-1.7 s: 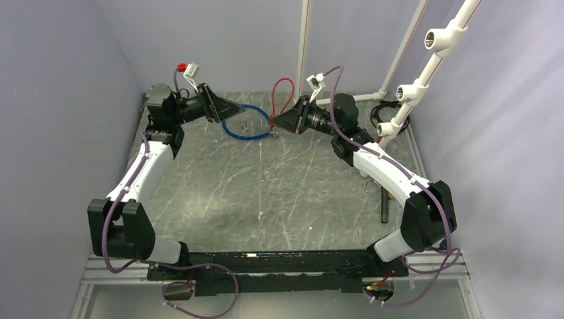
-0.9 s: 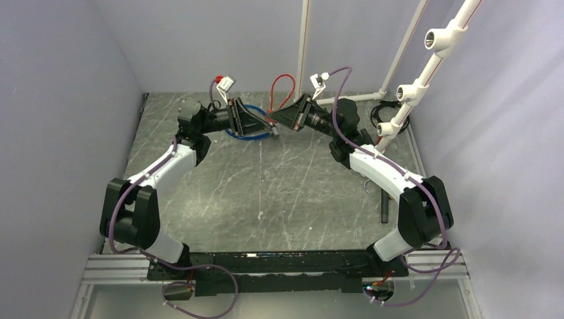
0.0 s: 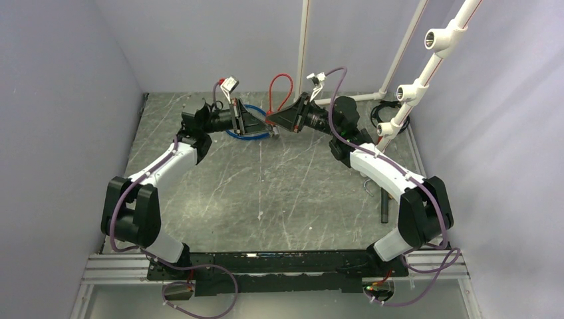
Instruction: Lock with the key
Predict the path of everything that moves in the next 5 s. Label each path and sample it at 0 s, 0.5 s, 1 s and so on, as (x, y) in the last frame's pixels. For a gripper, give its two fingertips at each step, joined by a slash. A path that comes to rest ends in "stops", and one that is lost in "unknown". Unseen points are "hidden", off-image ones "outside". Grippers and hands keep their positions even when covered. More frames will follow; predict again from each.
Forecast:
red cable lock: (279, 99) (281, 99) (284, 99) (285, 101) (267, 130) (243, 163) (244, 169) stops
small cable lock key: (265, 123) (271, 138) (278, 153) (261, 150) (235, 147) (211, 145) (212, 149) (223, 159) (240, 169) stops
robot's left gripper: (272, 128)/(272, 128) (272, 130)/(272, 130) (272, 142)/(272, 142) (262, 150)/(262, 150) (227, 144)/(227, 144) (209, 144)/(209, 144) (210, 146)/(210, 146) (224, 156)/(224, 156) (238, 165)/(238, 165) (245, 164)/(245, 164) (239, 164)/(253, 164)
robot's right gripper: (268, 116)/(269, 115) (269, 118)/(271, 117) (269, 125)/(270, 125) (274, 116)/(275, 115) (254, 158)/(255, 157) (244, 179)/(245, 179) (242, 177)/(253, 173) (270, 182)/(279, 164) (301, 195)/(312, 172) (328, 200)/(342, 177) (355, 208)/(367, 185)

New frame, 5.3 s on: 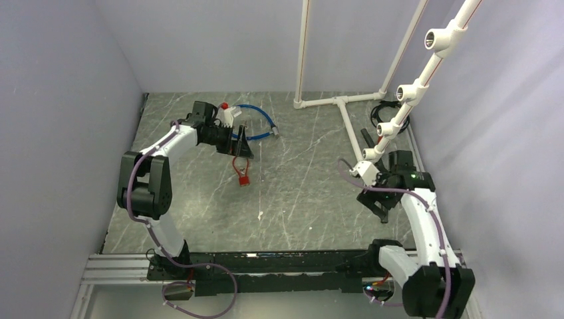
brass padlock: hidden (385, 189) (385, 189) (385, 188) (387, 187) (388, 187) (391, 190) (391, 191) (391, 191) (392, 189) (397, 188)
robot's left gripper: (240, 154)/(253, 156) (242, 152)/(255, 155) (240, 147)/(253, 150) (234, 142)/(247, 144) (234, 139)/(247, 141) stops
robot's right gripper: (375, 212)/(388, 193) (391, 213)/(408, 201) (401, 198)/(420, 192) (394, 201)/(412, 193) (384, 194)/(400, 184) (387, 193)/(400, 184) (394, 201)/(410, 191) (397, 199)/(409, 190) (396, 200)/(409, 190) (395, 197)/(407, 186) (401, 200)/(412, 191)

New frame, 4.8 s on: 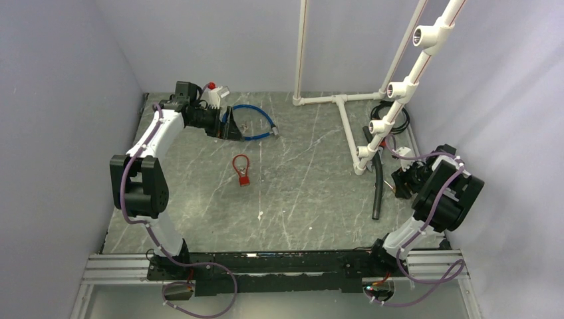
brass padlock: (393, 189) (407, 185) (388, 192) (352, 197) (319, 193) (311, 191) (302, 189) (292, 180) (286, 166) (290, 166) (291, 166)
robot's left gripper: (231, 136)/(244, 139) (232, 138)/(244, 141) (231, 136)/(244, 139) (234, 139)/(245, 141) (275, 173)/(278, 179) (291, 187)/(293, 191) (298, 192)/(298, 192) (284, 178)/(284, 178) (276, 166)/(276, 166) (280, 163)/(280, 163) (284, 165)/(284, 165)
robot's right gripper: (397, 196)/(408, 187) (413, 192)/(428, 183) (398, 198)/(411, 188) (361, 203)/(368, 189) (328, 197)/(332, 183) (317, 193)/(321, 179) (313, 193)/(317, 179) (306, 188)/(312, 166) (304, 177)/(313, 153) (297, 182)/(302, 157) (295, 181)/(296, 166)

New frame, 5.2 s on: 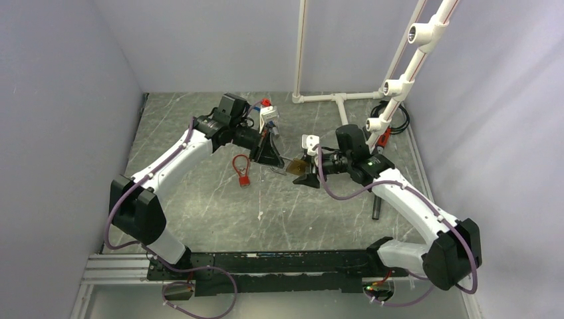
brass padlock: (290, 167) (288, 167) (280, 154) (285, 144) (285, 142) (284, 141) (284, 141) (284, 140) (283, 136) (282, 133) (282, 131)
robot's left gripper: (284, 165)/(284, 165) (283, 165)/(283, 165) (272, 154)/(272, 154) (274, 144)/(274, 144) (273, 137)/(273, 137) (272, 138)/(271, 138) (267, 137)/(266, 146) (267, 145)/(267, 145) (268, 142)/(268, 142) stops
robot's right gripper: (293, 182)/(294, 168) (290, 178)/(290, 171) (290, 172)/(292, 154) (283, 159)/(284, 142) (279, 154)/(279, 145) (278, 151)/(278, 147) (279, 152)/(279, 148) (279, 152)/(279, 148) (277, 148)/(276, 145) stops

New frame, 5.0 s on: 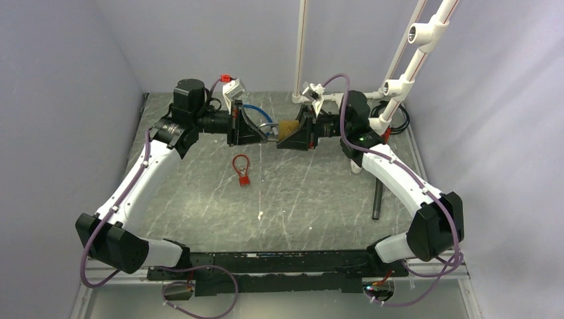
brass padlock: (282, 131) (281, 133) (283, 130) (284, 128) (282, 132) (269, 141) (265, 148) (262, 155) (263, 154) (263, 155) (253, 173)
silver padlock key: hidden hidden hidden hidden hidden (288, 145) (284, 152) (280, 159) (281, 159) (281, 159) (285, 164)
robot's left gripper: (268, 139)/(268, 139) (268, 140)/(268, 140) (272, 138)/(272, 139) (277, 134)/(277, 134) (272, 137)/(272, 137) (257, 146)/(257, 146) (250, 161)/(250, 161) (251, 157)/(251, 158) (251, 157)/(251, 157) (251, 157)/(251, 157) (234, 149)/(234, 149)
robot's right gripper: (276, 146)/(275, 142) (276, 147)/(275, 143) (275, 144)/(274, 141) (274, 142)/(274, 138) (276, 146)/(276, 143) (280, 158)/(278, 142) (287, 163)/(286, 154) (283, 164)/(282, 158) (282, 161)/(281, 156) (282, 159)/(282, 159) (292, 165)/(292, 165)

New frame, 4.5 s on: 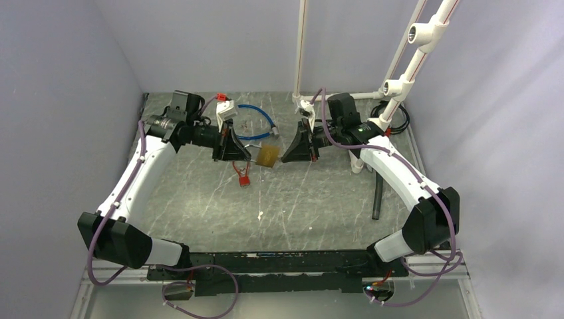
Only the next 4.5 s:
brass padlock: (263, 155) (252, 175) (244, 195) (252, 216) stops
silver padlock key: (281, 159) (285, 164) (288, 169) (287, 172) (287, 173) (286, 172) (285, 172) (264, 190) (253, 202) (249, 206)
robot's left gripper: (250, 156)/(250, 157) (233, 152)/(233, 152) (236, 197)/(236, 198) (243, 212)/(243, 212) (246, 209)/(247, 210) (248, 203)/(249, 207) (243, 187)/(247, 195) (204, 151)/(217, 156) (195, 155)/(211, 155) (194, 155)/(210, 154)
robot's right gripper: (283, 159)/(282, 159) (292, 166)/(292, 166) (293, 169)/(293, 169) (294, 171)/(294, 171) (294, 173)/(294, 172) (293, 171)/(293, 171) (291, 172)/(291, 171) (268, 190)/(268, 190) (255, 206)/(255, 206) (251, 205)/(251, 203)

